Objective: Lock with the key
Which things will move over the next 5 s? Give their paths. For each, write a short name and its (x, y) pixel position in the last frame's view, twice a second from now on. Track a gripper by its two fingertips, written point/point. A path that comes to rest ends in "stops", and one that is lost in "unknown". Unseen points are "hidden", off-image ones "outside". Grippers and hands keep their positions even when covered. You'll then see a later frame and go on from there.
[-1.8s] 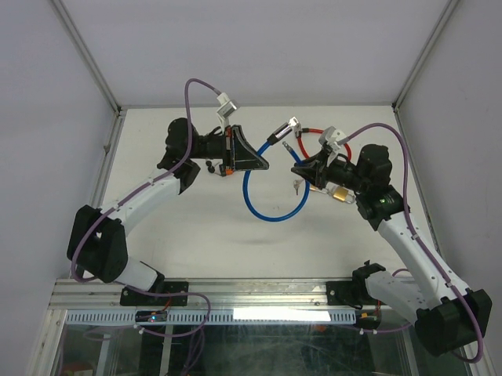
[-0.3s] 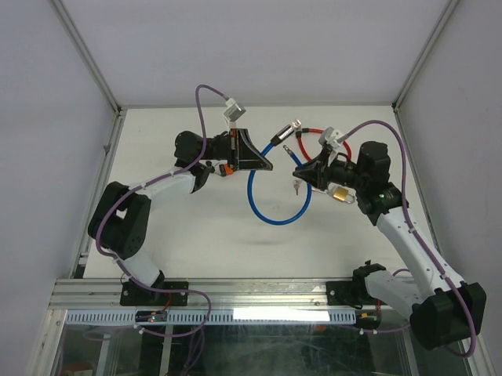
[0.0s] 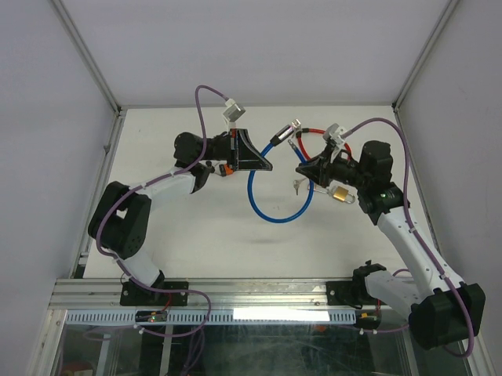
silver keys on ring: (300, 125) (300, 126) (297, 125) (297, 126) (300, 129) (300, 129) (301, 132) (304, 139) stops
robot's left gripper: (271, 166)/(271, 166) (273, 167)/(272, 168) (275, 171)/(274, 171) (274, 172)/(273, 172) (274, 173)/(274, 173) (274, 173)/(273, 172) (274, 174)/(273, 174) (275, 175)/(274, 175) (274, 175)/(273, 175) (272, 171)/(271, 171) (271, 171)/(270, 170)

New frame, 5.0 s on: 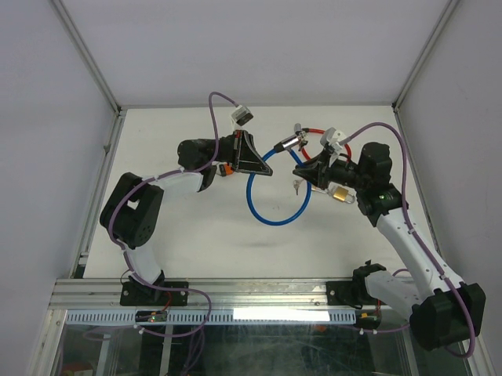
blue cable lock: (278, 179) (275, 174) (272, 172) (271, 170) (271, 169) (271, 168) (274, 169) (274, 178) (273, 177) (270, 177) (267, 180)
silver keys on ring: (304, 139) (298, 129) (296, 126) (297, 127) (298, 127) (298, 127) (301, 130) (303, 141) (303, 141) (303, 143) (303, 148)
robot's left gripper: (271, 171)/(270, 170) (266, 165)/(265, 165) (267, 165)/(266, 164) (269, 166)/(268, 166) (269, 167)/(268, 166) (270, 167)/(268, 167) (273, 170)/(272, 170) (273, 172)/(272, 172) (272, 166)/(272, 166) (266, 161)/(267, 162) (265, 167)/(266, 169)
robot's right gripper: (294, 169)/(295, 167) (293, 170)/(294, 168) (287, 166)/(288, 164) (282, 159)/(283, 157) (283, 155)/(284, 153) (284, 152)/(285, 150) (284, 156)/(285, 154) (288, 161)/(289, 159) (290, 165)/(291, 163) (281, 173)/(282, 171) (282, 173)/(282, 171)

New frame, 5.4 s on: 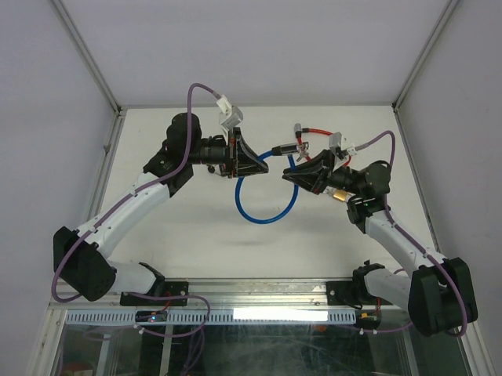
silver keys on ring: (304, 150) (300, 149) (299, 148) (297, 145) (296, 145) (296, 146) (292, 140) (292, 140) (293, 143) (293, 144) (296, 141)
robot's left gripper: (268, 166)/(268, 169) (268, 164)/(269, 171) (268, 168)/(268, 171) (270, 162)/(270, 164) (270, 167)/(271, 168) (270, 171)/(270, 172) (270, 166)/(271, 167) (270, 172)/(271, 173) (270, 170)/(271, 172) (269, 164)/(273, 169) (261, 155)/(269, 169)
robot's right gripper: (283, 173)/(283, 171) (282, 174)/(283, 172) (282, 175)/(283, 173) (283, 173)/(284, 171) (287, 171)/(288, 169) (283, 178)/(284, 176) (291, 164)/(293, 162) (283, 176)/(283, 174) (282, 175)/(282, 173) (281, 171)/(282, 169) (283, 170)/(284, 168)

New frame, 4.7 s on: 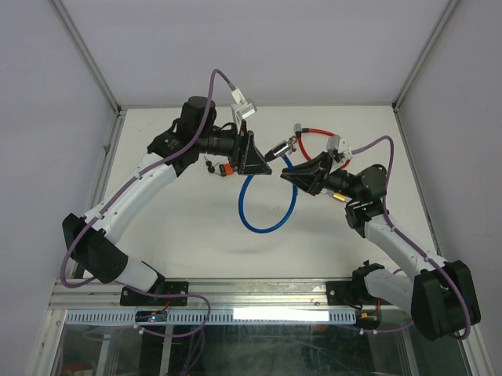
blue cable lock: (268, 186) (277, 186) (277, 181) (279, 171) (279, 167) (278, 165) (277, 164) (274, 165) (256, 163) (248, 170) (239, 177)
silver keys on ring: (293, 143) (299, 139) (302, 134) (310, 126) (312, 124) (313, 124) (313, 124) (308, 124) (291, 127) (288, 148) (285, 170)
robot's left gripper: (266, 161)/(272, 170) (253, 149)/(263, 167) (238, 152)/(247, 167) (279, 180)/(290, 193) (289, 156)/(307, 164) (296, 144)/(309, 146) (301, 138)/(308, 139) (306, 138)/(309, 139) (283, 137)/(286, 137) (266, 151)/(269, 152) (271, 173)/(273, 176)
robot's right gripper: (282, 171)/(283, 169) (284, 169)/(285, 167) (286, 165)/(287, 164) (292, 154)/(294, 153) (295, 151)/(296, 150) (294, 151)/(296, 150) (294, 152)/(295, 151) (293, 154)/(295, 152) (285, 169)/(292, 157) (296, 170)/(300, 152) (289, 171)/(289, 162)

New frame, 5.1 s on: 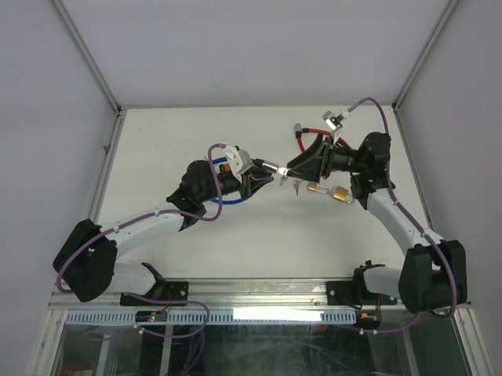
blue cable lock: (237, 179) (236, 179) (235, 180) (238, 181) (237, 186) (235, 185) (235, 186) (236, 185) (237, 185) (236, 185) (228, 184)
silver keys on ring: (284, 175) (284, 177) (283, 178) (282, 178) (283, 182) (279, 181) (278, 181) (280, 181) (281, 181) (281, 181) (275, 182)
robot's left gripper: (272, 175)/(274, 177) (274, 177)/(275, 180) (272, 180)/(273, 183) (274, 184)/(275, 186) (272, 187)/(273, 189) (269, 185)/(270, 188) (270, 186)/(271, 188) (270, 188)/(271, 190) (271, 188)/(272, 190) (271, 184)/(272, 186) (263, 186)/(264, 188)
robot's right gripper: (287, 171)/(287, 164) (282, 172)/(282, 170) (281, 173)/(281, 173) (281, 173)/(281, 173) (284, 182)/(289, 169) (282, 184)/(285, 172) (280, 183)/(282, 176) (278, 178)/(278, 178) (279, 179)/(280, 179) (283, 177)/(283, 177) (277, 179)/(277, 179)

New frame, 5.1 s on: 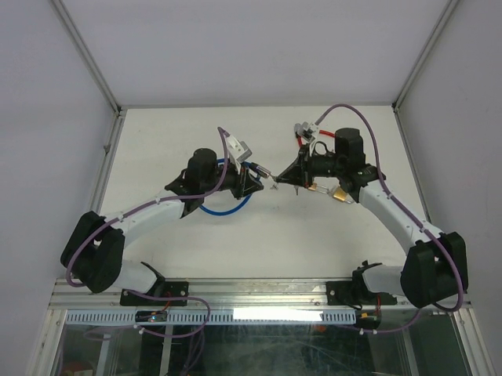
blue cable lock: (227, 184) (218, 187) (202, 197) (186, 208) (184, 209) (182, 211) stops
silver keys on ring: (275, 183) (274, 187) (271, 193) (247, 209) (235, 213) (222, 217) (213, 220) stops
robot's left gripper: (261, 183)/(263, 185) (254, 181)/(255, 182) (232, 189)/(234, 190) (203, 186)/(204, 184) (173, 188)/(188, 170) (172, 171)/(185, 156) (186, 143)/(200, 149) (163, 125)/(184, 147) (159, 132)/(181, 157) stops
robot's right gripper: (277, 179)/(277, 179) (275, 186)/(276, 186) (276, 187)/(276, 187) (244, 206)/(244, 206) (210, 214)/(210, 213) (220, 201)/(222, 191) (285, 169)/(298, 136) (321, 146)/(351, 116) (331, 143)/(364, 117) (336, 142)/(371, 117) (336, 142)/(371, 117)

